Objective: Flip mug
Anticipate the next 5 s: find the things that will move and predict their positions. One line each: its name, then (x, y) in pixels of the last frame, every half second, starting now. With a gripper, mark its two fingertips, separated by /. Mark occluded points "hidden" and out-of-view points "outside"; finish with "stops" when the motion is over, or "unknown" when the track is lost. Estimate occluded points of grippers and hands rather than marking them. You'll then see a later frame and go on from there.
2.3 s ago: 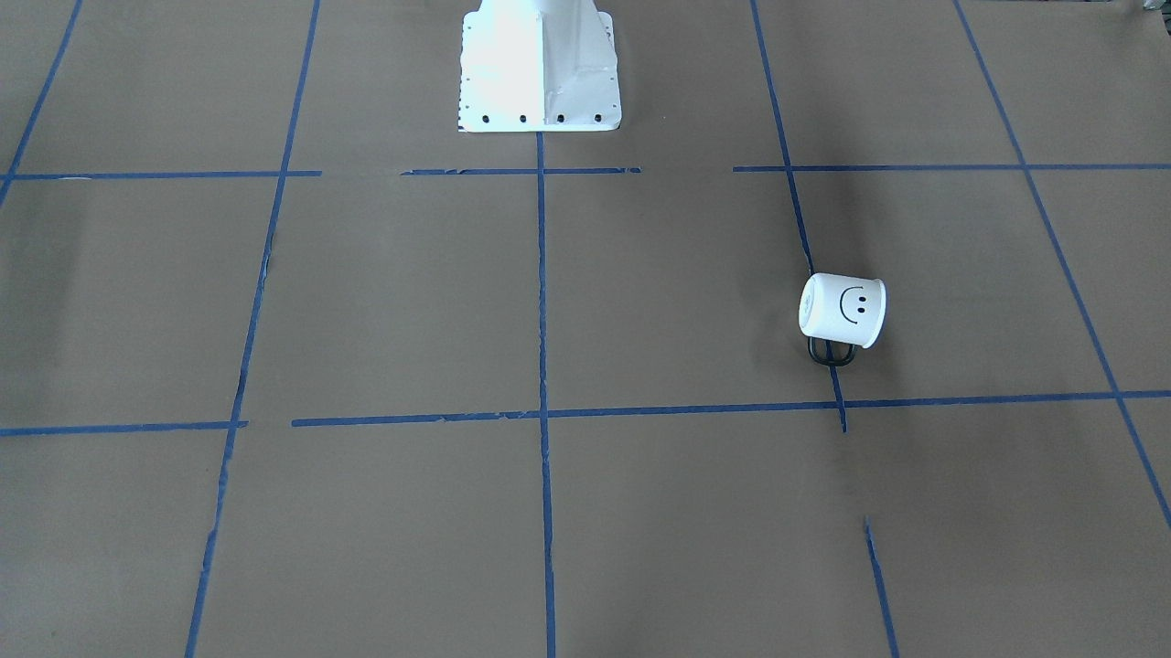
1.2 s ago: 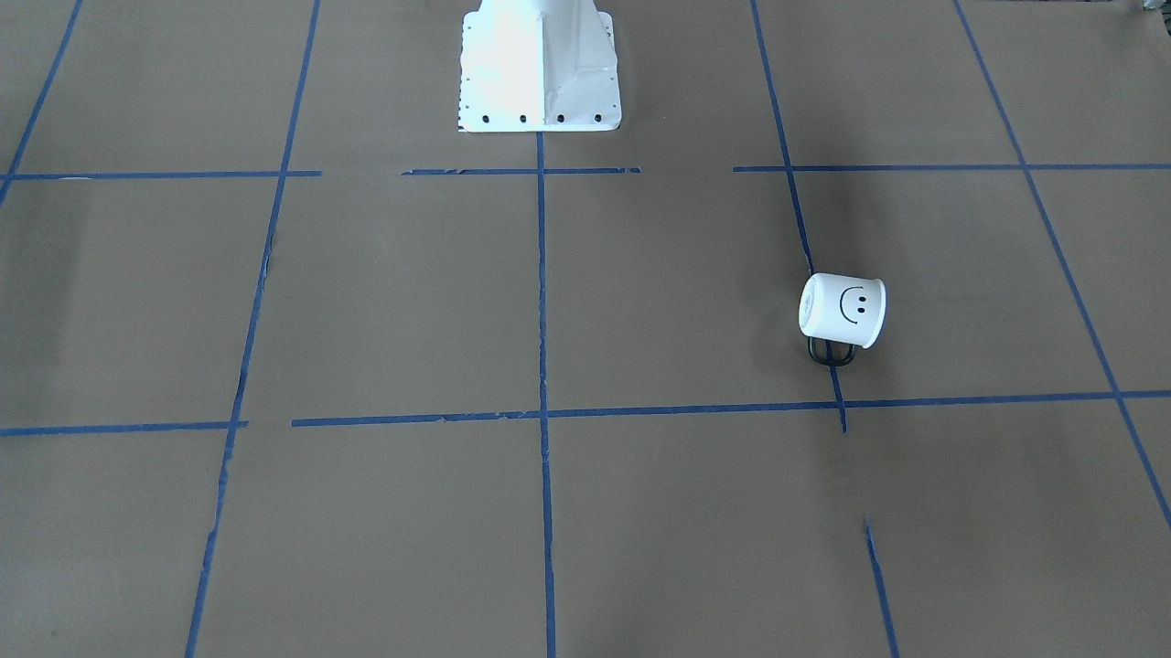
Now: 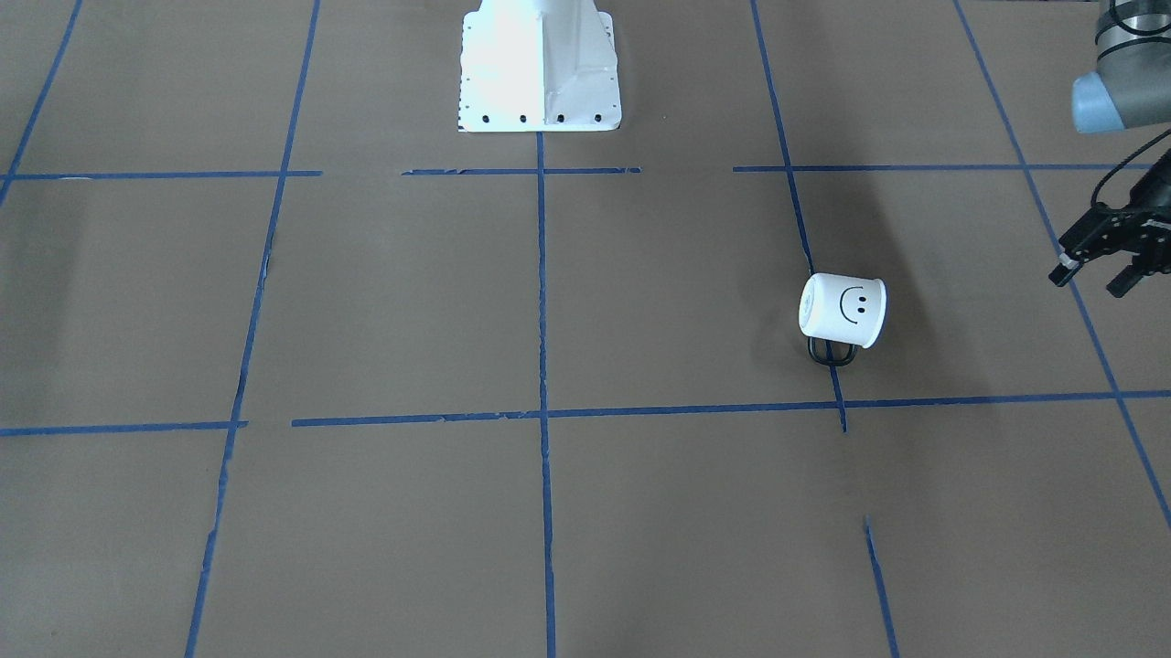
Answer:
white smiley mug with black handle: (842, 314) (842, 314) (840, 314) (835, 311) (802, 313) (763, 315) (724, 318) (652, 324) (591, 324) (558, 315) (552, 299)
robot's left gripper: (1112, 293)/(1056, 282) (989, 300)/(947, 281) (887, 317)/(854, 290) (850, 305)/(824, 279) (807, 291)/(799, 282) (752, 293)/(751, 291) (710, 306)/(708, 305) (637, 326)/(634, 327) (552, 330)/(549, 331) (524, 313)/(520, 313) (523, 293)/(507, 293)

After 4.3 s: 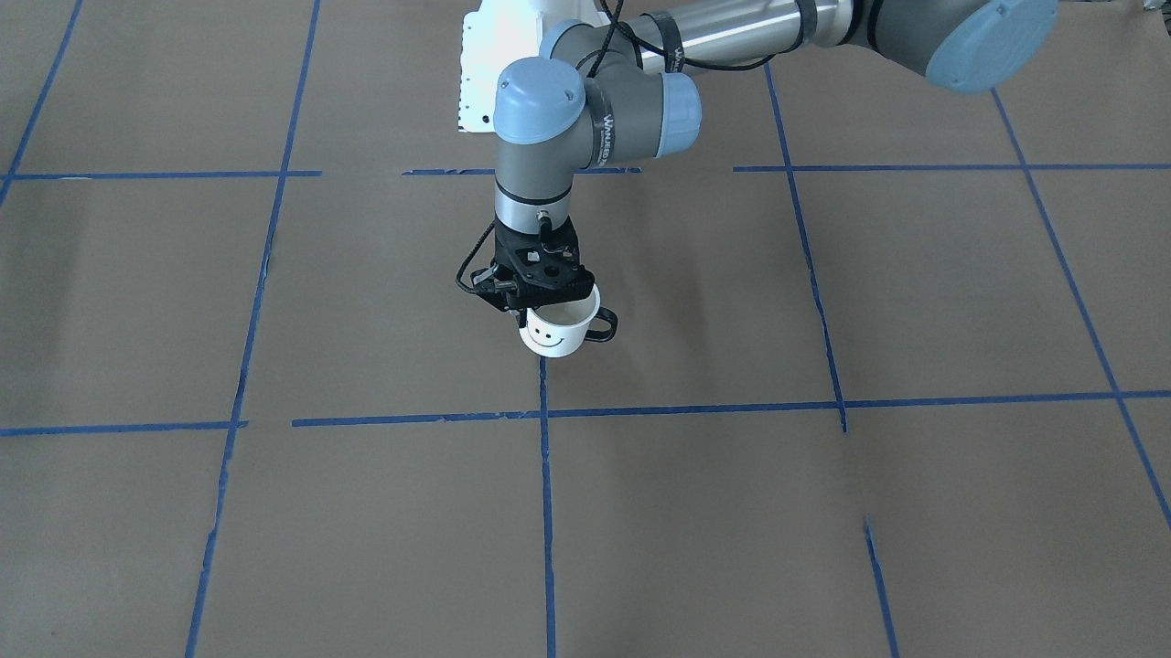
white smiley mug with black handle: (560, 320) (554, 304) (549, 292) stops
robot's left gripper: (529, 322)/(525, 323) (522, 299)/(517, 300) (532, 271)/(481, 269) (678, 275)/(603, 267) (1023, 318)/(937, 303) outside outside outside outside stops

